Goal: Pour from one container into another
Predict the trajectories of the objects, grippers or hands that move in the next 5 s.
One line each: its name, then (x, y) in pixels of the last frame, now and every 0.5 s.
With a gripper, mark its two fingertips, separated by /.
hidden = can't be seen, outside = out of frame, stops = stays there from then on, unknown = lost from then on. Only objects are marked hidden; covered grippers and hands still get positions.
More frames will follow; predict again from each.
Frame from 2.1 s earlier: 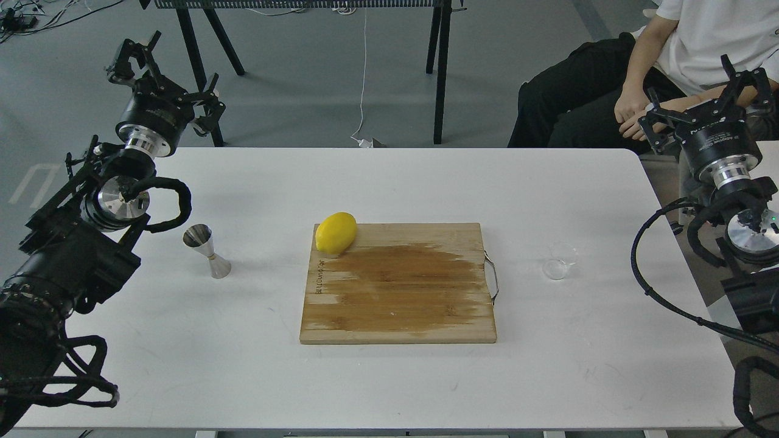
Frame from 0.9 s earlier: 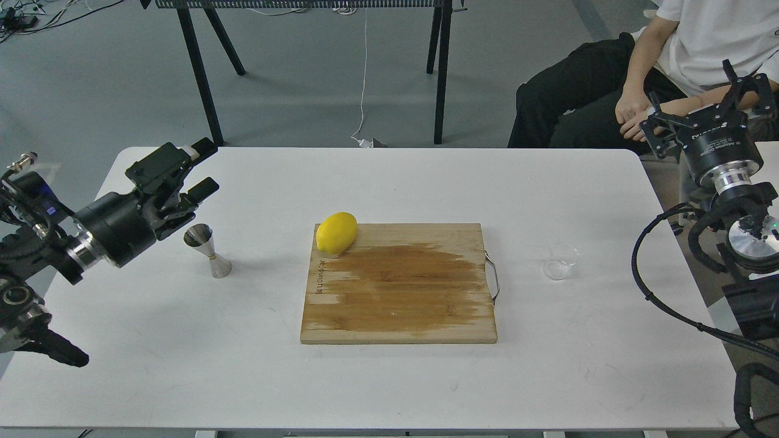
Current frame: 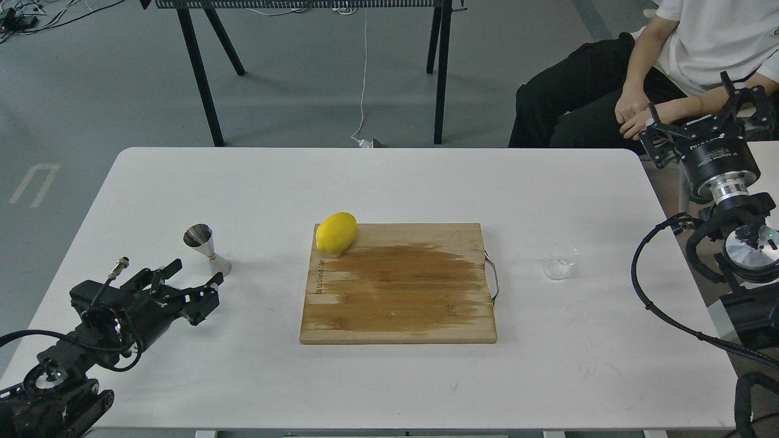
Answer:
steel jigger: (207, 251) (207, 251) (211, 240) (273, 161) (378, 199) (392, 247) (399, 251) (402, 256) stops
robot's left gripper: (222, 276)/(185, 262) (231, 249)/(214, 244) (227, 237)/(223, 236) (291, 126)/(288, 124) (408, 211)/(405, 208) (405, 249)/(399, 245) (422, 254)/(406, 243) (424, 260)/(402, 244) (406, 270)/(379, 249) (360, 269)/(334, 244) (297, 175)/(262, 161)
robot's right gripper: (724, 74)/(657, 101) (725, 75)/(657, 102) (725, 74)/(658, 101) (734, 79)/(666, 105) (748, 90)/(680, 116) (749, 100)/(681, 126) (749, 100)/(681, 126) (749, 101)/(681, 127) (751, 106)/(683, 131) (770, 107)/(700, 132) outside/(746, 127)

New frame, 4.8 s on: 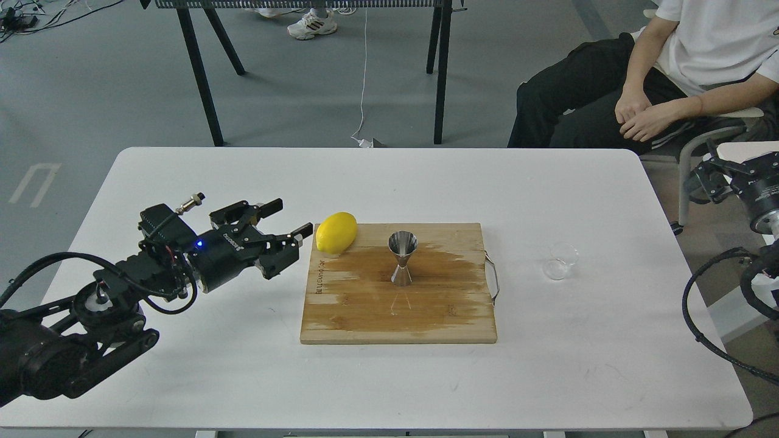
small clear glass cup: (561, 260) (561, 260) (561, 260) (561, 260) (561, 260) (561, 260) (561, 260) (561, 259) (554, 248) (507, 200) (458, 196)
robot's left gripper: (311, 229)/(279, 201) (233, 46)/(232, 83) (145, 27)/(201, 66) (166, 37)/(219, 77) (163, 39)/(216, 78) (155, 43)/(208, 82) (155, 42)/(208, 81) (157, 40)/(210, 79) (154, 34)/(208, 74) (151, 34)/(205, 73) (124, 27)/(180, 68)
robot's right gripper: outside/(717, 137) outside/(759, 144) outside/(717, 228) (675, 255)/(620, 265) (613, 270)/(564, 279) (599, 265)/(552, 274) (588, 258)/(547, 266) (573, 255)/(550, 260) (558, 245)/(542, 249) (518, 183)/(502, 195) (454, 178)/(446, 195)

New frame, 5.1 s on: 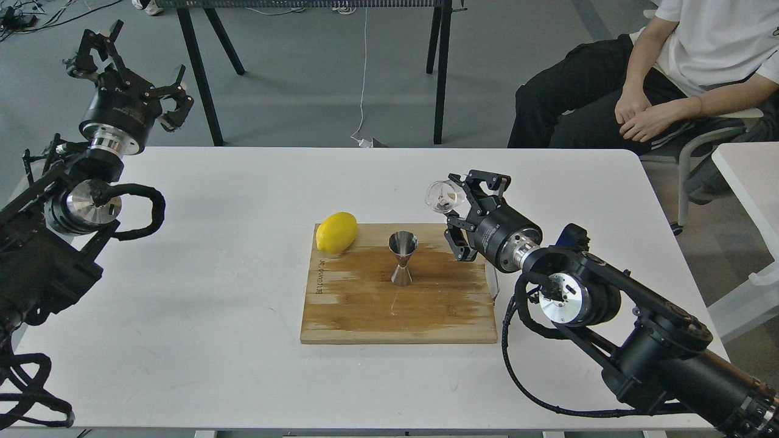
small clear glass cup: (447, 197) (424, 208) (415, 215) (413, 212) (411, 208) (410, 208) (411, 211) (412, 214) (412, 212) (412, 206) (447, 202)
robot's left gripper: (119, 26)/(176, 67) (107, 23)/(165, 65) (107, 27)/(164, 68) stops
robot's right gripper: (449, 179)/(442, 197) (428, 187)/(424, 204) (418, 194)/(417, 210) (417, 188)/(417, 204) (415, 185)/(417, 200) (412, 187)/(415, 201) (404, 197)/(409, 210) (406, 207)/(413, 217) (407, 198)/(414, 208) (406, 191)/(413, 200) (437, 173)/(438, 188)

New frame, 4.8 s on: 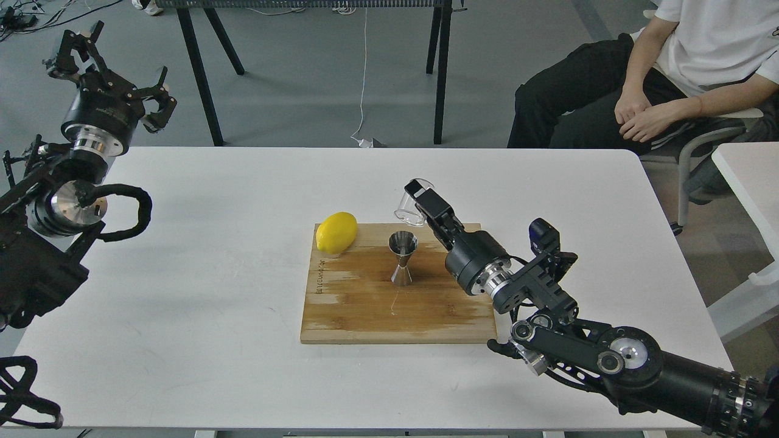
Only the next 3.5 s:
small clear glass cup: (414, 202) (500, 202) (554, 219) (573, 248) (573, 260) stops
robot's left gripper: (100, 27)/(159, 68) (104, 25)/(163, 66) (127, 30)/(183, 71) (138, 31)/(193, 71) (136, 30)/(191, 69) stops
robot's right gripper: (409, 187)/(415, 198) (498, 175)/(489, 191) (564, 209)/(546, 216) (581, 249)/(563, 252) (585, 257)/(559, 260) (597, 250)/(550, 256) (600, 156)/(548, 174) (709, 23)/(636, 51)

